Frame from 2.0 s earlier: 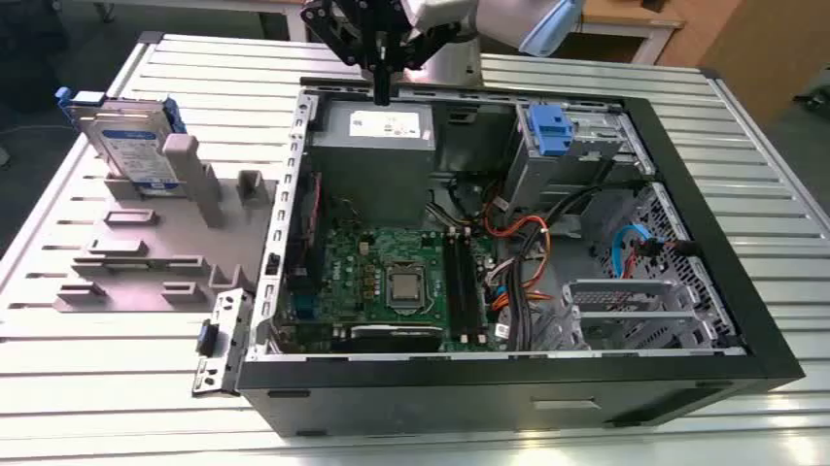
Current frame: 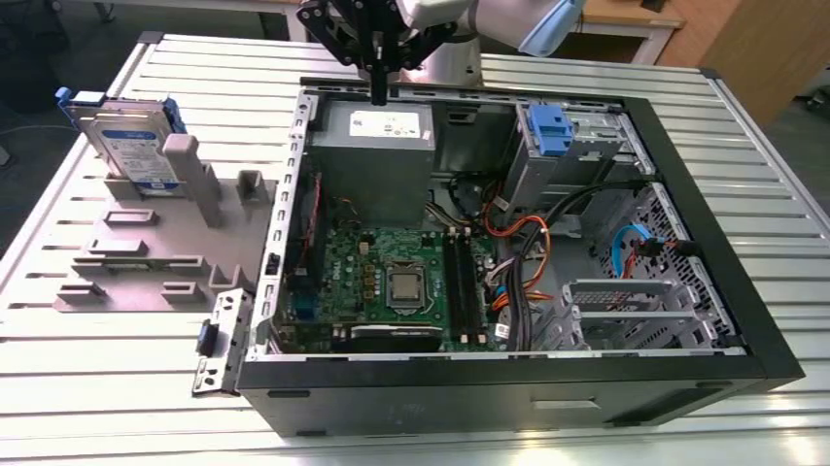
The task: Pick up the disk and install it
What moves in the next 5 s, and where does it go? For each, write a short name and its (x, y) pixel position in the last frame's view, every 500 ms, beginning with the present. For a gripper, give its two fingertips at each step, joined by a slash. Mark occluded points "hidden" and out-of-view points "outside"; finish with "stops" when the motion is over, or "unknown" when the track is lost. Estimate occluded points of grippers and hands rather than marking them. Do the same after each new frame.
gripper: (381, 102)/(380, 102) (378, 102)/(377, 102) (373, 101)/(373, 101) (373, 101)/(372, 101) (373, 101)/(372, 101) (352, 101)/(352, 101) (352, 101)/(351, 101) (348, 101)/(348, 101) (334, 100)/(333, 100) (323, 100)/(323, 100) (316, 100)/(315, 100)

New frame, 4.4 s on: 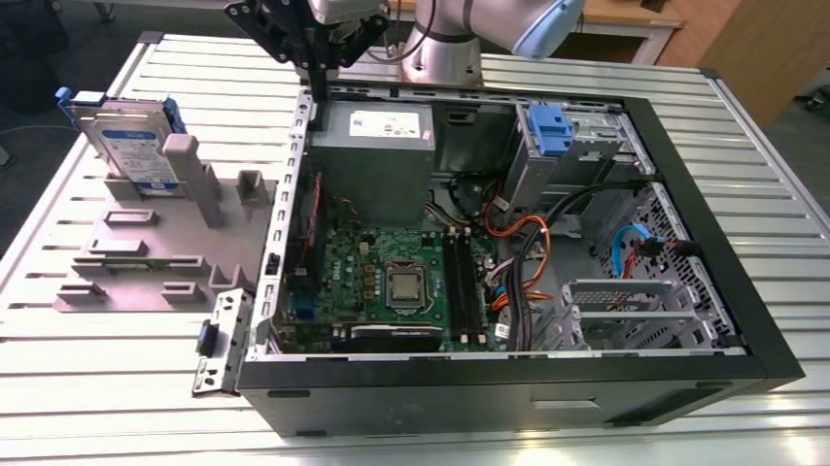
gripper: (325, 100)/(324, 100) (317, 100)/(316, 100) (310, 100)/(309, 100) (304, 100)/(303, 100) (302, 100)/(302, 100) (301, 100)/(301, 100) (298, 100)/(298, 100) (290, 100)/(289, 100) (276, 100)/(276, 100) (260, 98)/(260, 98) (241, 94)/(241, 94)

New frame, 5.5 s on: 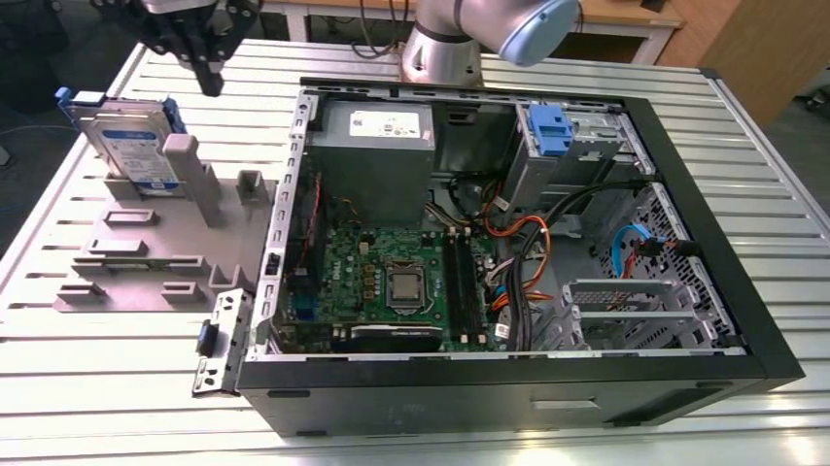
gripper: (218, 93)/(217, 93) (197, 92)/(197, 91) (181, 89)/(180, 89) (159, 88)/(158, 88) (137, 88)/(136, 87) (126, 86)/(125, 86) (116, 87)/(116, 87) (100, 89)/(100, 89) (80, 88)/(79, 88) stops

